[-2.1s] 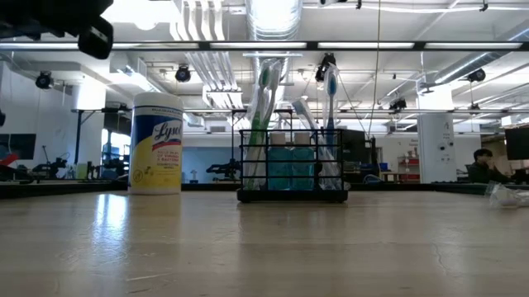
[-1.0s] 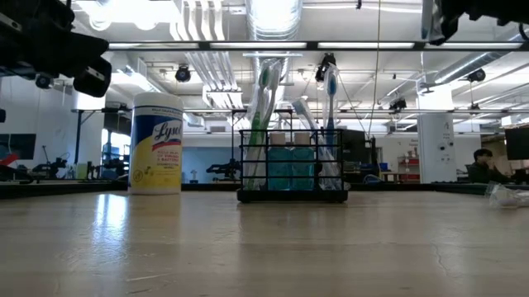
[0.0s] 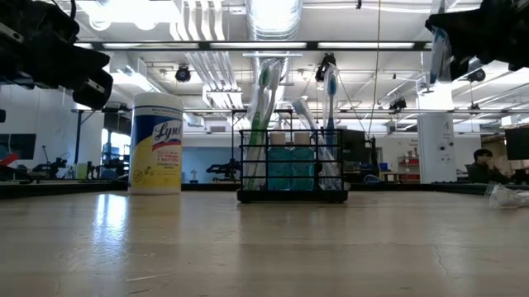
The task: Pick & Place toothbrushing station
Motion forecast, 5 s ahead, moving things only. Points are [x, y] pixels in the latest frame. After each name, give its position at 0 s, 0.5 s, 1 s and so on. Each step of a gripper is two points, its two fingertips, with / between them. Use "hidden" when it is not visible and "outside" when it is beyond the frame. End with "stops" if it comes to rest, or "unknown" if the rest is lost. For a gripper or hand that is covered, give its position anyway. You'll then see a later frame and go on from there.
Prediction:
blue toothbrush in clear wrapper: [440, 44] [422, 20] [390, 35] [358, 50] [326, 64] [324, 84] [322, 104] [321, 124] [320, 125] [323, 124] [325, 126]
robot's right gripper: [429, 20]/[428, 22] [415, 2]/[414, 4] outside [320, 24]/[320, 26] [313, 62]/[314, 63] [316, 77]/[316, 77] [310, 97]/[310, 97] [309, 120]/[309, 120] [308, 120]/[309, 121] [306, 104]/[310, 110] [307, 111]/[310, 115]

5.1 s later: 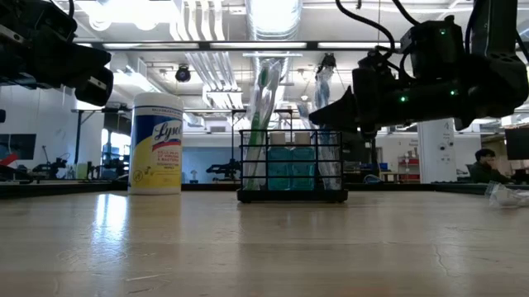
orange toothbrush in clear wrapper: [514, 197] [514, 197] [514, 197] [514, 197] [514, 197] [514, 197] [514, 197] [510, 197] [517, 197] [463, 174] [413, 118]
robot's right gripper: [308, 116]/[310, 119] [308, 115]/[309, 118] [310, 80]/[314, 94] [335, 43]/[335, 56] [422, 49]/[403, 60] [504, 135]/[465, 139] outside/[508, 180] outside/[511, 203] outside/[517, 217] [462, 195]/[461, 195] [338, 71]/[338, 71]

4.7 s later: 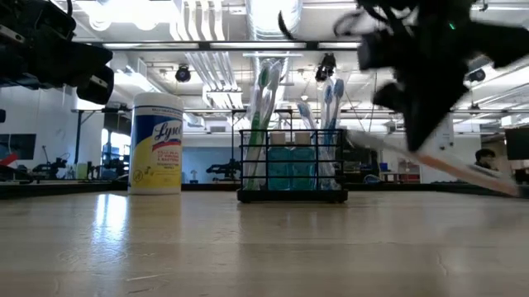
orange toothbrush in clear wrapper: [435, 163] [399, 89] [363, 15] [388, 5] [412, 17] [401, 28] [363, 35] [325, 42] [313, 74] [323, 79] [332, 92]
robot's right gripper: [414, 156]/[414, 156] outside outside outside outside [421, 12]/[421, 12] outside outside [308, 54]/[308, 54] [324, 42]/[324, 42] [336, 69]/[336, 69]

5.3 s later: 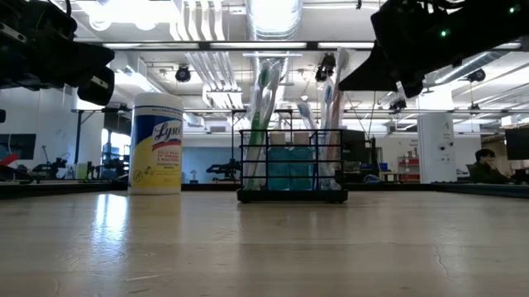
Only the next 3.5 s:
orange toothbrush in clear wrapper: [336, 111] [330, 134] [326, 132] stops
robot's left gripper: [108, 62]/[106, 60] [108, 63]/[107, 62] [108, 64]/[107, 62] [108, 63]/[107, 62] [116, 57]/[116, 57] [124, 51]/[124, 51] [123, 38]/[123, 38] [120, 61]/[120, 61]
robot's right gripper: [338, 86]/[338, 86] [327, 115]/[327, 115] [325, 123]/[325, 123] [329, 90]/[334, 94] [361, 11]/[359, 14] [391, 40]/[391, 40] [410, 35]/[410, 35] [418, 52]/[417, 52]

